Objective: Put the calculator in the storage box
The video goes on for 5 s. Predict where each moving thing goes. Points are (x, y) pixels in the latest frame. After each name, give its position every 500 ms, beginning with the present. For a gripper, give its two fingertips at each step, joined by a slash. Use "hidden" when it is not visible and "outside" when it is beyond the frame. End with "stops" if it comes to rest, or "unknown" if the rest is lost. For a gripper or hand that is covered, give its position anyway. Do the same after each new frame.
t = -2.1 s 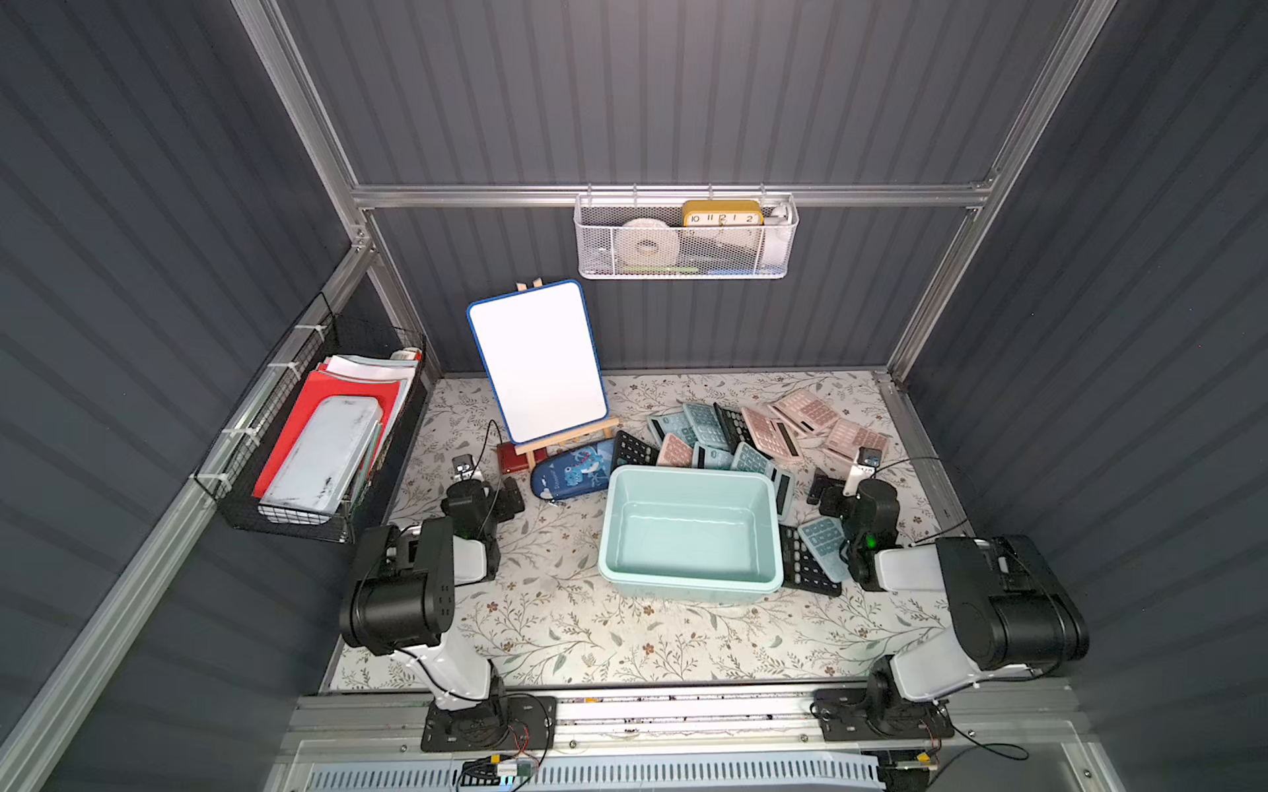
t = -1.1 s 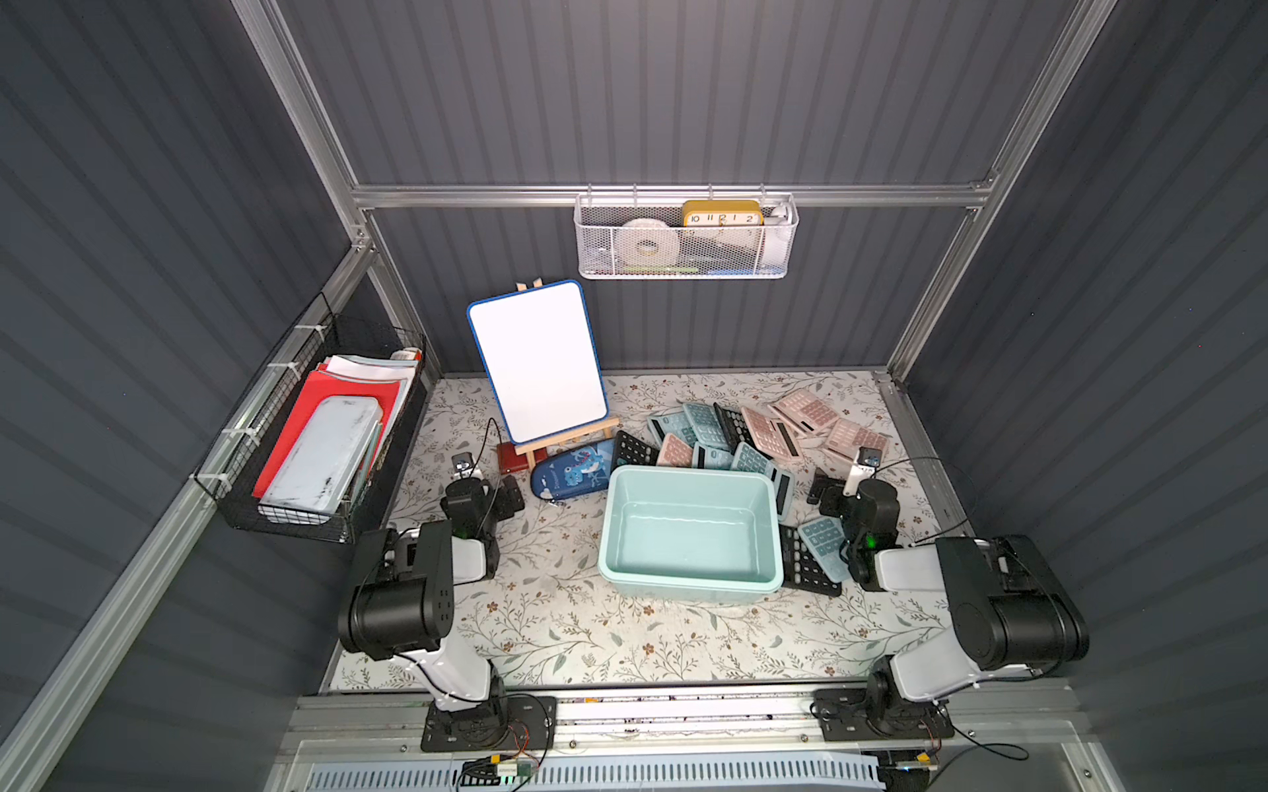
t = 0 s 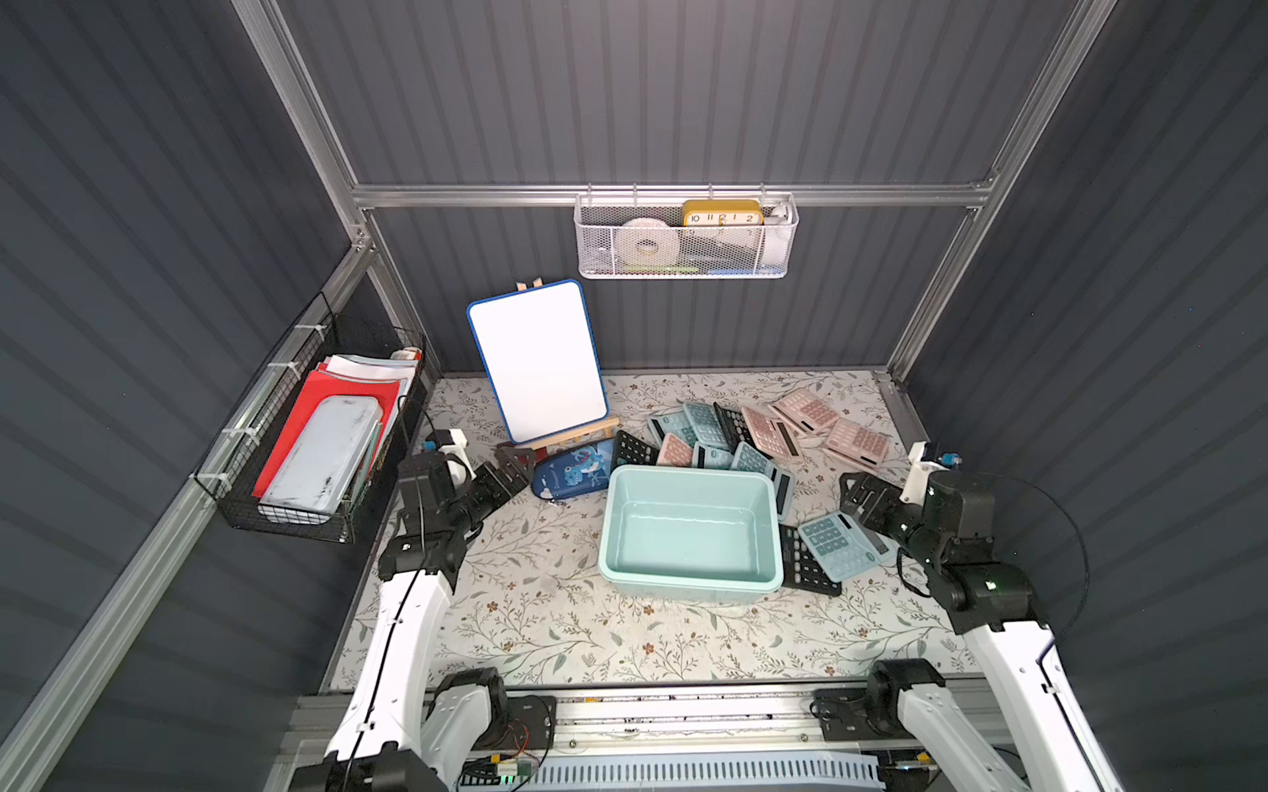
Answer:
mint storage box: (689, 533) (689, 533) (689, 533) (689, 533) (672, 529) (654, 525) (636, 521) stops
light blue calculator: (846, 541) (846, 541) (846, 541) (846, 541) (846, 541) (846, 541) (846, 541) (844, 539) (841, 537) (838, 529) (835, 515)
robot's left gripper: (497, 481)/(529, 455) (522, 528)/(540, 491) (565, 526)/(583, 491) (567, 523)/(585, 487) (549, 534)/(571, 496) stops
robot's right gripper: (843, 478)/(891, 496) (820, 493)/(858, 512) (786, 519)/(807, 538) (747, 521)/(766, 538) (691, 505)/(714, 518) (779, 481)/(815, 502) (869, 497)/(904, 533) (868, 518)/(892, 556) (841, 534)/(856, 570) (834, 535)/(844, 568) (839, 532)/(842, 549)

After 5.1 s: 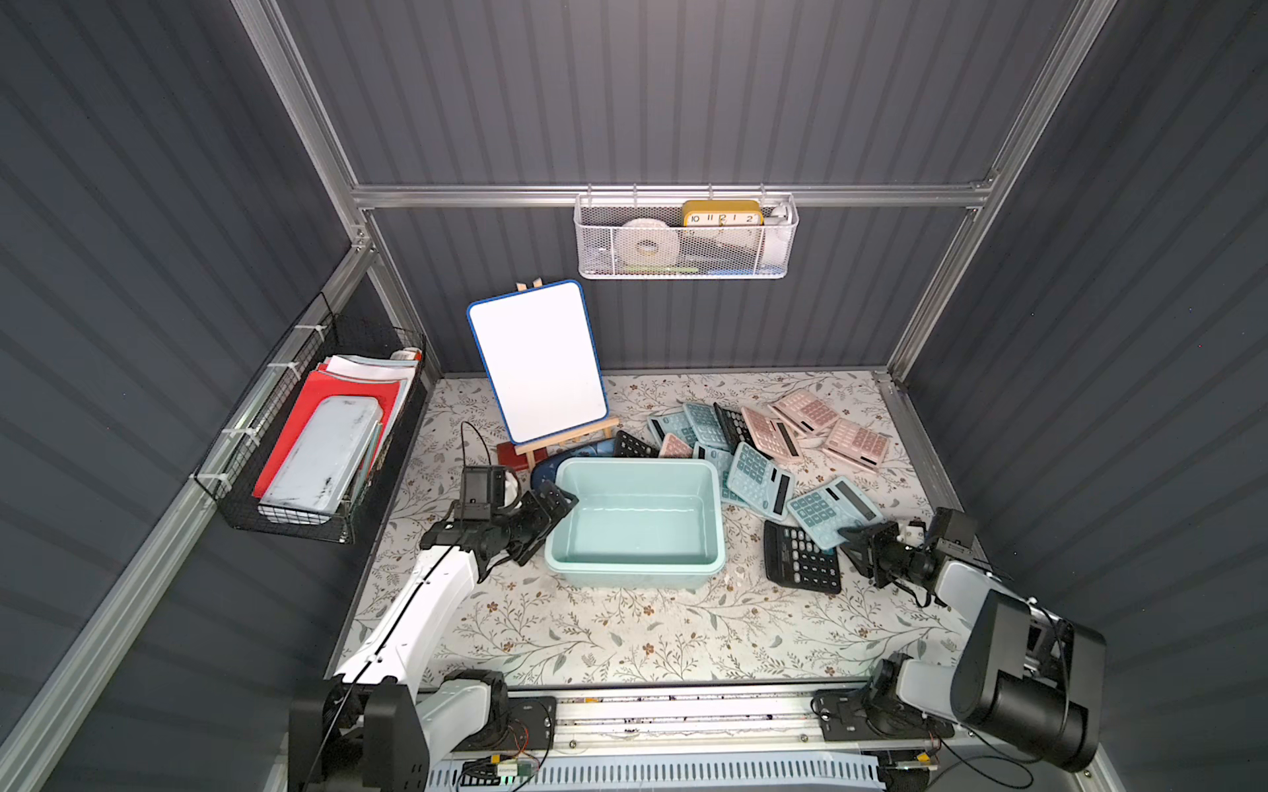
light blue calculator: (834, 513) (834, 511) (834, 511) (822, 497) (820, 485) (814, 463) (759, 449) (684, 465) (662, 464) (640, 463) (618, 461)
robot's left gripper: (545, 536)/(574, 502) (543, 537)/(573, 502) (543, 536)/(573, 501) (543, 536)/(573, 501) (541, 527)/(571, 493) (536, 506)/(566, 472) (554, 492)/(579, 459) (578, 479)/(589, 449) (586, 485)/(592, 459) (588, 484)/(591, 472) (589, 479)/(590, 475)
robot's right gripper: (840, 532)/(842, 545) (847, 523)/(849, 535) (839, 527)/(844, 555) (828, 507)/(827, 521) (831, 499)/(829, 506) (840, 466)/(840, 472) (779, 454)/(780, 458) (707, 471)/(709, 476) (657, 475)/(659, 479) (640, 467)/(641, 471) (640, 468)/(643, 475)

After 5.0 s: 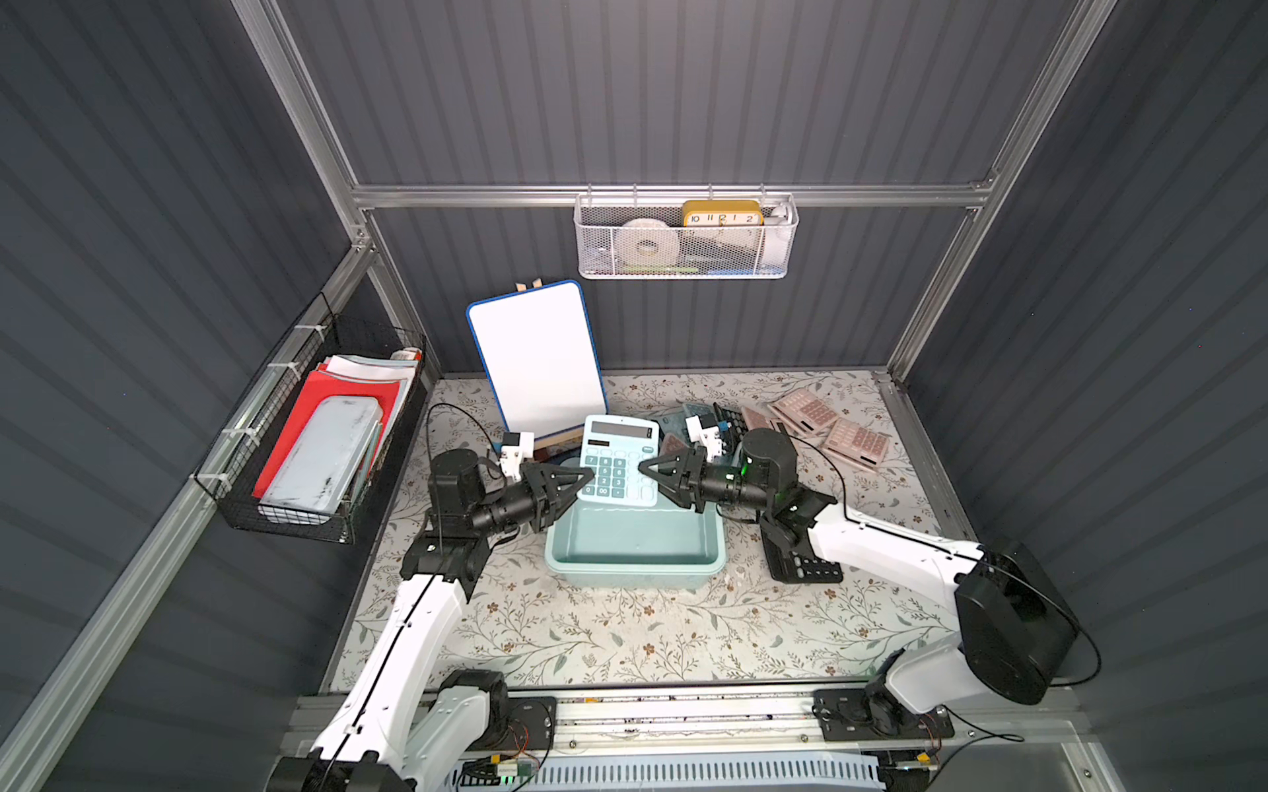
light blue calculator: (618, 461) (620, 468) (622, 476) (624, 481) (621, 481) (617, 505) (613, 522) (609, 527) stops
robot's left gripper: (589, 479)/(590, 475) (588, 482)/(590, 478) (590, 493)/(592, 488) (592, 496)/(594, 492) (590, 498)/(595, 485) (543, 515)/(572, 479) (525, 541)/(559, 503) (533, 543)/(566, 506) (539, 547)/(571, 511) stops
robot's right gripper: (640, 468)/(643, 475) (673, 448)/(686, 461) (668, 444)/(682, 448) (656, 453)/(661, 456) (658, 455)/(659, 455) (651, 468)/(652, 467) (635, 492)/(637, 489) (627, 512)/(629, 509) (628, 509)/(631, 506) (628, 506)/(631, 504) (631, 516)/(643, 508)

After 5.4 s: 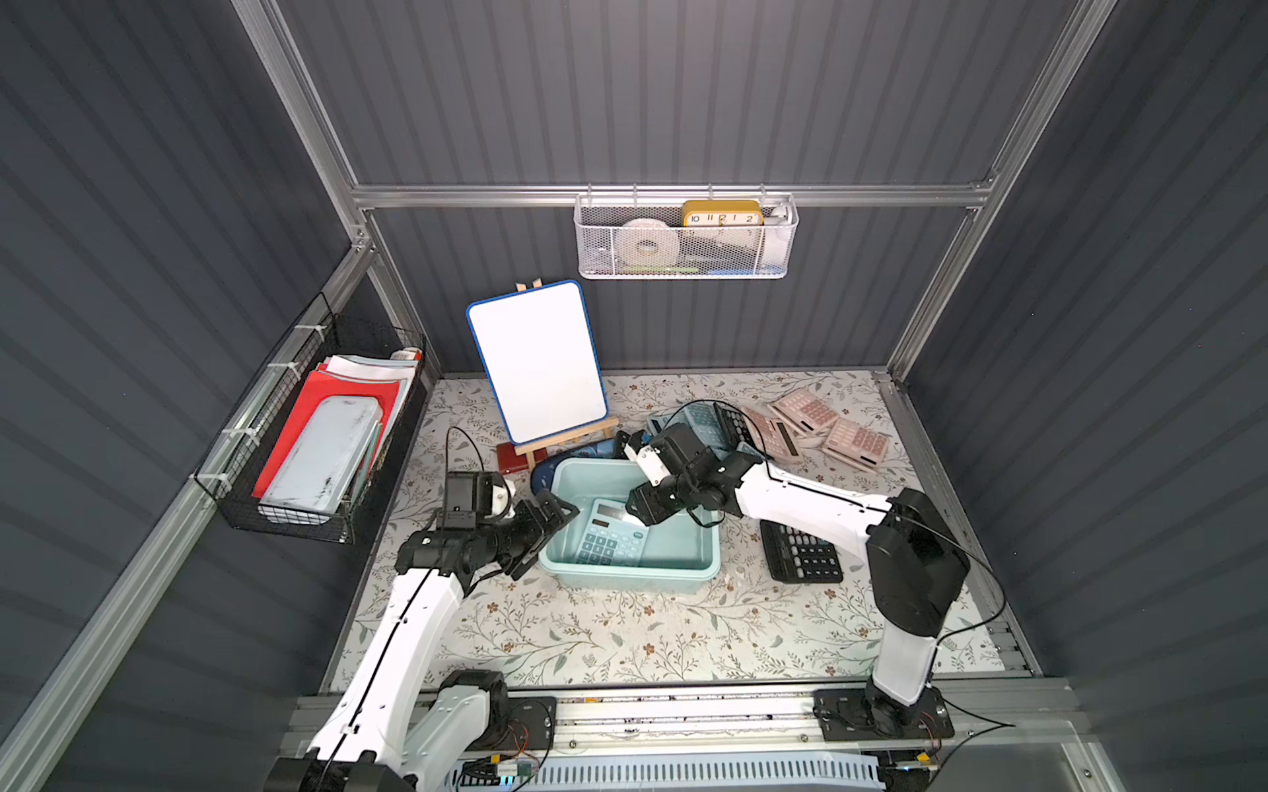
light blue calculator: (759, 481) (759, 481) (759, 481) (759, 481) (759, 481) (759, 481) (759, 481) (759, 481) (757, 479) (754, 471) (750, 438)
robot's left gripper: (543, 547)/(574, 512) (523, 524)/(558, 490) (528, 514)/(562, 480) (532, 509)/(566, 475) (537, 456)/(571, 425) (637, 388)/(669, 375) (695, 418)/(721, 413) (720, 453)/(740, 450) (747, 467)/(752, 466) (746, 456)/(750, 456) (734, 420)/(739, 419)
robot's right gripper: (628, 509)/(647, 496) (645, 484)/(685, 462) (732, 479)/(779, 479) (783, 488)/(823, 507) (787, 483)/(815, 506) (783, 482)/(808, 504) (783, 480)/(806, 502) (777, 482)/(796, 503) (773, 481)/(791, 502) (788, 467)/(804, 491) (793, 447)/(803, 470)

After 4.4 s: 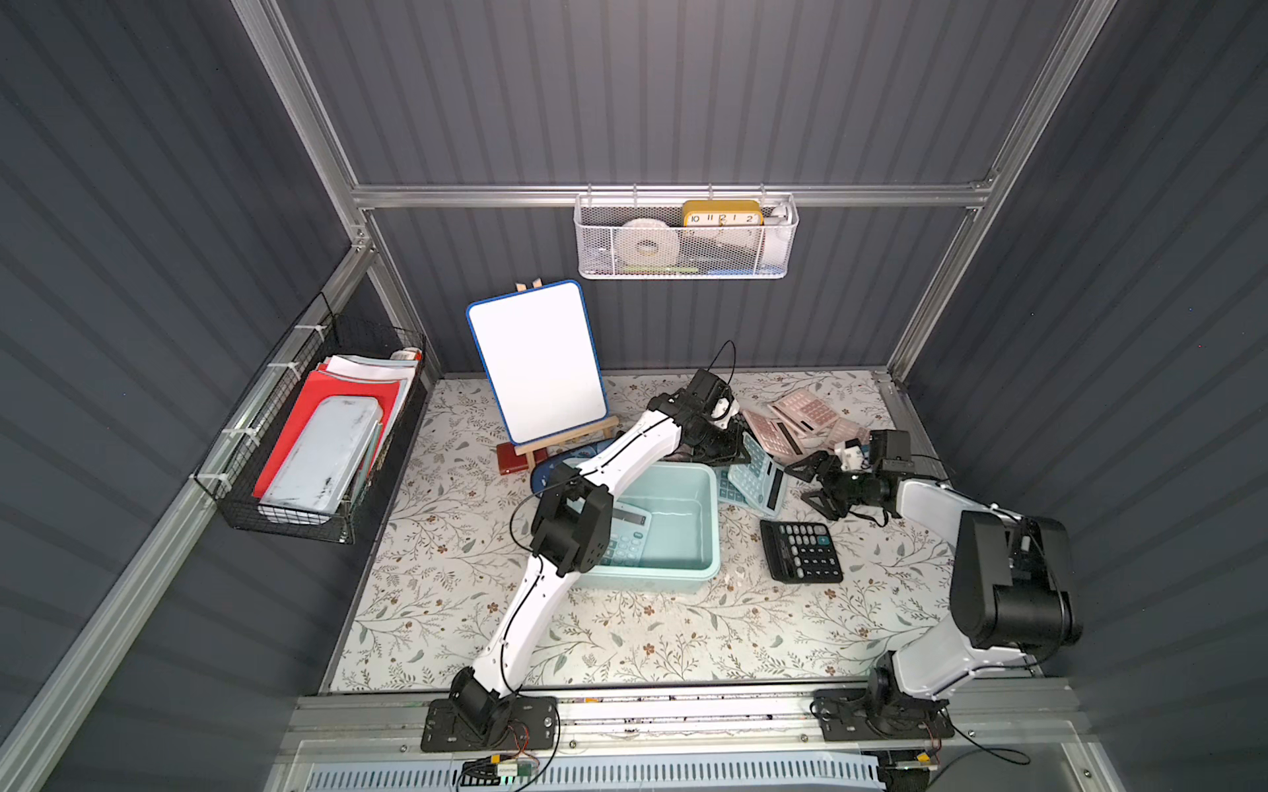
light blue calculator: (755, 475) (751, 443) (744, 434) (729, 439) (714, 449) (687, 485) (676, 512) (676, 533) (677, 541) stops
robot's left gripper: (745, 460)/(750, 460) (736, 424)/(740, 423) (723, 429)/(728, 427) (707, 432)/(712, 430) (652, 449)/(695, 433) (570, 483)/(621, 465) (517, 507)/(569, 480) (507, 523)/(558, 494) stops
robot's right gripper: (786, 471)/(802, 495) (793, 449)/(806, 472) (780, 433)/(779, 450) (755, 439)/(754, 442) (741, 447)/(742, 449) (710, 463)/(712, 462) (682, 481)/(684, 478) (669, 504)/(670, 500) (668, 516)/(669, 512) (666, 514)/(669, 503) (662, 520)/(668, 499)

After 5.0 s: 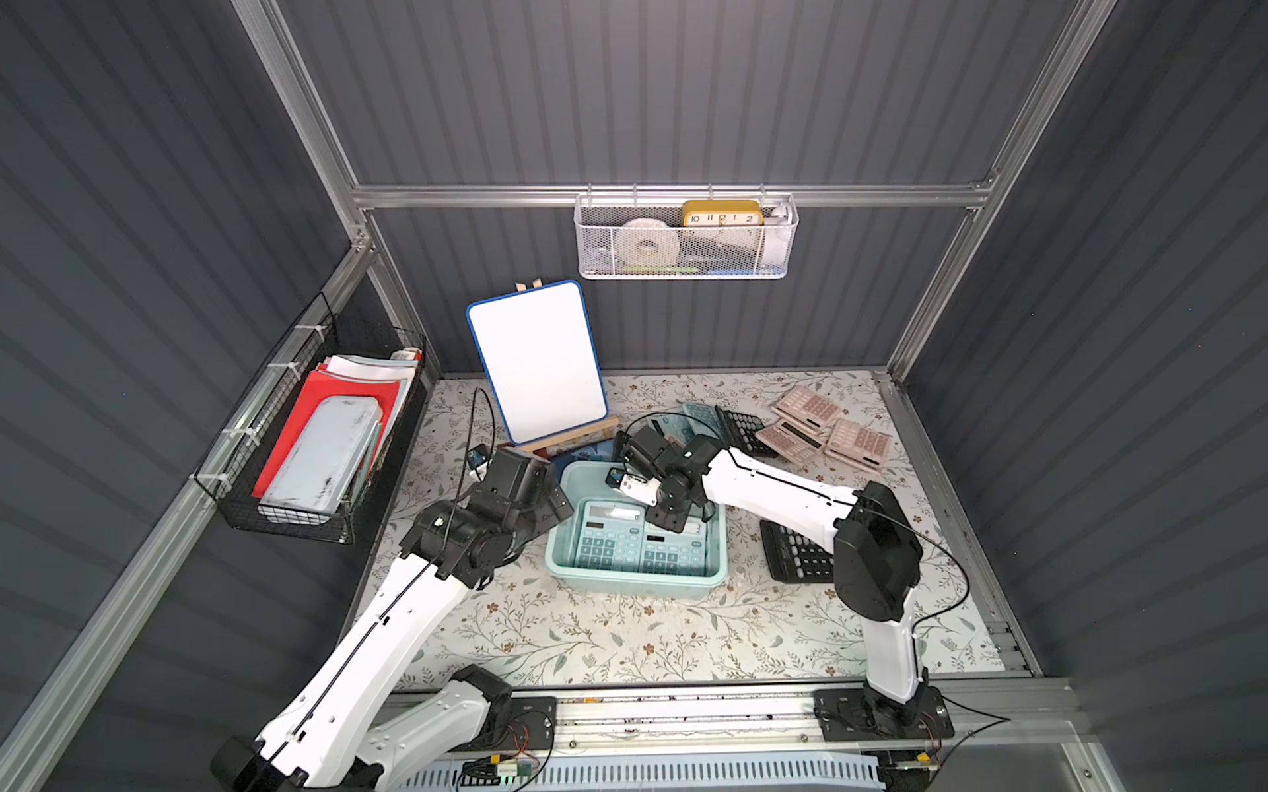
robot's left gripper: (504, 524)/(554, 494) (514, 522)/(564, 493) (567, 512)/(612, 486) (617, 479)/(662, 459) (704, 435)/(749, 422) (750, 457)/(794, 443) (757, 484)/(795, 468) (752, 510)/(789, 495) (750, 523)/(784, 504) (750, 532)/(781, 513) (772, 523)/(780, 517)
robot's right gripper: (662, 520)/(668, 499) (661, 495)/(683, 461) (713, 477)/(751, 463) (786, 500)/(826, 512) (818, 539)/(854, 570) (808, 555)/(832, 591) (812, 534)/(828, 567) (821, 528)/(835, 560) stops

